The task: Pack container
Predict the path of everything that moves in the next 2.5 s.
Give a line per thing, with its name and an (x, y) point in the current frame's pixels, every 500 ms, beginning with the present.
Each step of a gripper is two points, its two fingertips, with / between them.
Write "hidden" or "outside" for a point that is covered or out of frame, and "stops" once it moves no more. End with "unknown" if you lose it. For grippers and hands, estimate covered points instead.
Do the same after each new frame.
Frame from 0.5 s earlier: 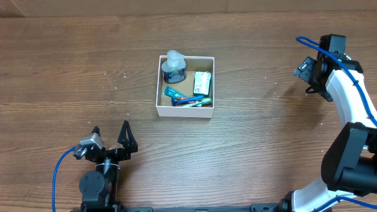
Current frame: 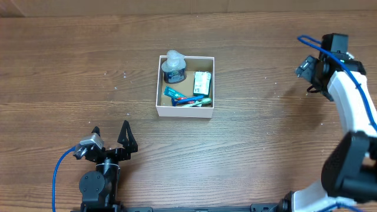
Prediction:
robot's right gripper: (306, 71)/(330, 89) (330, 56)/(363, 76) (289, 99)/(320, 97) (271, 115)/(298, 113) (269, 119)/(296, 119) (266, 121)/(297, 117)

